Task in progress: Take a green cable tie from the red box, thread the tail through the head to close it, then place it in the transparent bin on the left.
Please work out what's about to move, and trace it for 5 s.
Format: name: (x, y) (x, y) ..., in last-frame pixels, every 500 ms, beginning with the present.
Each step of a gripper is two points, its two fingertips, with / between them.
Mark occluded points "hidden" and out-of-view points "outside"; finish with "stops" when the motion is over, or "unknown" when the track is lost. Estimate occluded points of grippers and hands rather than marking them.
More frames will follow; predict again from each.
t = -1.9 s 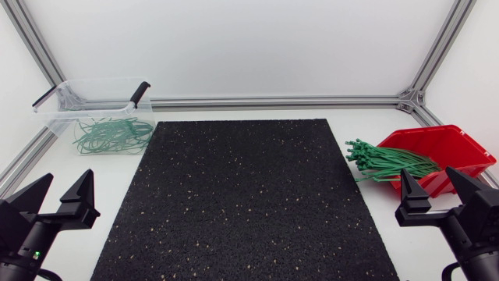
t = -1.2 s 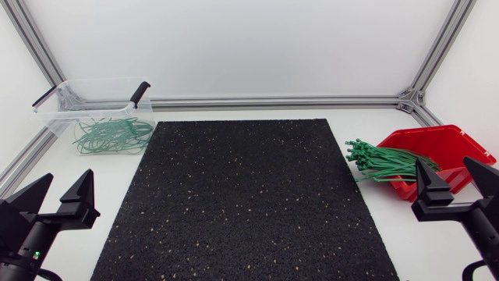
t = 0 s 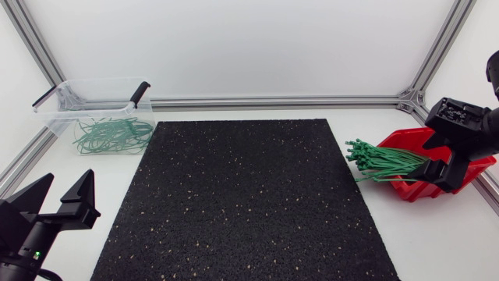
green cable tie: (404, 180) (404, 180) (404, 180) (405, 181) (406, 183) hidden hidden hidden hidden (431, 140) (386, 196)
robot's left gripper: (55, 175)/(97, 171) (55, 175)/(97, 171) (55, 175)/(98, 172) (56, 175)/(98, 172) (56, 175)/(99, 172) (57, 175)/(99, 172) (58, 175)/(100, 172) (59, 175)/(101, 173) (60, 174)/(101, 172) (46, 152)/(86, 148) (69, 125)/(93, 117)
robot's right gripper: (406, 180)/(421, 149) (412, 202)/(407, 169) (396, 203)/(391, 174) (392, 207)/(388, 184) (394, 202)/(392, 183) (392, 195)/(391, 187) (389, 189)/(388, 187) (397, 169)/(397, 169) (403, 133)/(403, 133) (407, 124)/(407, 124) (361, 158)/(361, 158)

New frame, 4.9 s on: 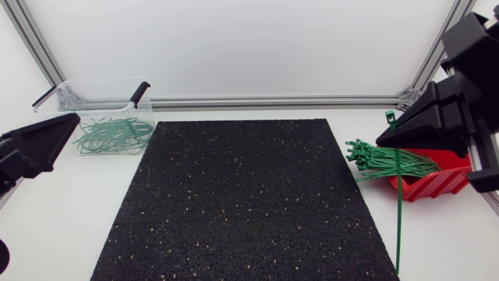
green cable tie: (398, 191) (338, 214) (291, 224) (274, 225) (275, 236) (273, 235) (271, 234) (269, 232) (269, 230) (271, 228) (272, 225)
robot's left gripper: (58, 126)/(84, 117) (103, 133)/(121, 127) (150, 142)/(164, 145) (201, 141)/(215, 149) (237, 165)/(254, 177) (255, 166)/(265, 173) (264, 175)/(268, 178) (264, 174)/(265, 175) (260, 169)/(260, 170) (259, 168)/(259, 168) (256, 156)/(264, 161)
robot's right gripper: (372, 147)/(372, 147) (301, 194)/(301, 194) (257, 191)/(257, 191) (251, 199)/(251, 199) (251, 202)/(251, 202) (251, 201)/(251, 201) (251, 199)/(251, 199) (248, 202)/(248, 200) (256, 202)/(256, 199) (257, 200)/(257, 199) (258, 197)/(258, 197)

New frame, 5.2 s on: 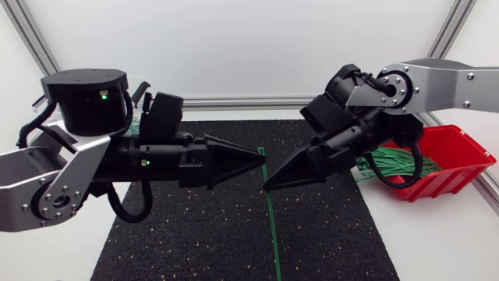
green cable tie: (273, 224) (267, 209) (259, 200) (257, 198) (257, 200) (257, 200) (257, 202) (257, 204) (247, 200) (230, 191) (220, 189)
robot's left gripper: (258, 157)/(266, 163) (257, 146)/(266, 149) (257, 135)/(266, 136) (257, 133)/(265, 133) (261, 134)/(264, 134) (264, 136)/(266, 136) (264, 136)/(266, 136) (265, 136)/(265, 136) (255, 135)/(255, 135) (223, 108)/(223, 108) (222, 107)/(222, 107)
robot's right gripper: (261, 191)/(261, 191) (256, 167)/(256, 167) (254, 158)/(254, 158) (254, 157)/(254, 157) (255, 158)/(255, 158) (253, 157)/(253, 157) (254, 159)/(254, 159) (254, 159)/(254, 159) (255, 163)/(256, 162) (288, 187)/(301, 167) (294, 187)/(310, 158)

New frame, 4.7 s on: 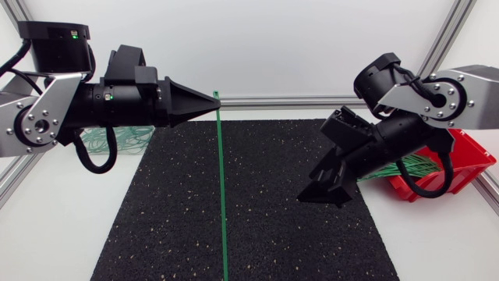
green cable tie: (223, 188) (219, 189) (214, 190) (215, 189) (221, 182) (222, 177) (222, 177) (222, 178) (223, 178) (225, 169) (227, 186)
robot's left gripper: (221, 107)/(221, 107) (223, 109)/(223, 109) (219, 107)/(219, 107) (221, 115)/(221, 115) (229, 108)/(229, 108) (228, 109)/(228, 109) (229, 109)/(229, 109) (229, 110)/(229, 110) (230, 112)/(230, 112) (226, 112)/(226, 112) (233, 136)/(233, 136)
robot's right gripper: (295, 202)/(308, 179) (300, 183)/(315, 152) (302, 149)/(313, 109) (271, 168)/(270, 133) (246, 202)/(233, 185) (227, 222)/(212, 212) (218, 226)/(211, 223) (217, 225)/(214, 224) (217, 226)/(217, 226) (215, 214)/(215, 214) (214, 256)/(214, 256)

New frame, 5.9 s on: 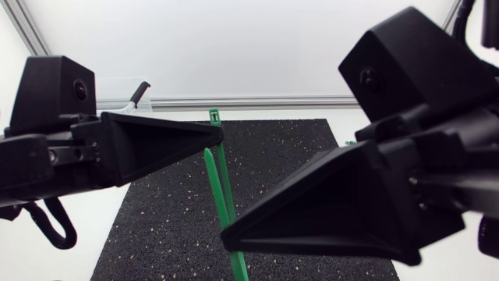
green cable tie: (231, 215) (244, 214) (258, 212) (271, 211) (265, 202) (260, 193) (255, 187) stops
robot's left gripper: (226, 138)/(226, 138) (254, 151)/(254, 152) (249, 151)/(249, 151) (254, 151)/(254, 151) (250, 147)/(250, 147) (245, 141)/(245, 141) (244, 140)/(244, 140) (245, 141)/(245, 141) (245, 141)/(245, 141) (248, 144)/(248, 144) (252, 146)/(252, 146)
robot's right gripper: (216, 245)/(216, 245) (239, 202)/(239, 202) (241, 164)/(241, 164) (250, 169)/(250, 169) (248, 176)/(248, 176) (228, 147)/(228, 147) (236, 160)/(236, 160) (235, 159)/(235, 159) (233, 157)/(233, 157) (236, 151)/(236, 151) (239, 154)/(239, 154)

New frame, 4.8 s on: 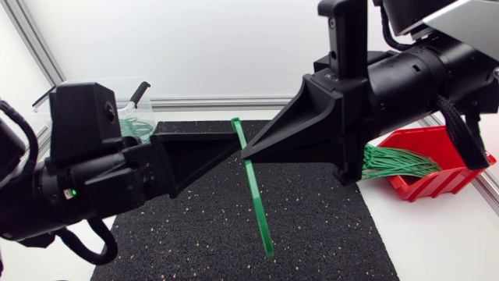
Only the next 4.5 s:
green cable tie: (253, 187) (257, 192) (257, 191) (260, 192) (262, 196) (259, 202) (255, 209) (252, 212) (250, 204) (248, 197)
robot's left gripper: (248, 143)/(248, 143) (254, 155)/(254, 155) (253, 152)/(253, 152) (254, 153)/(254, 153) (259, 161)/(259, 161) (256, 161)/(256, 161) (237, 157)/(237, 157) (250, 181)/(250, 182) (250, 176)/(250, 177) (249, 175)/(249, 176)
robot's right gripper: (239, 157)/(239, 157) (238, 148)/(238, 148) (240, 148)/(240, 148) (244, 152)/(244, 152) (246, 149)/(246, 149) (253, 134)/(260, 154) (265, 101)/(273, 131) (262, 117)/(268, 140) (242, 138)/(246, 150) (241, 162)/(244, 169)

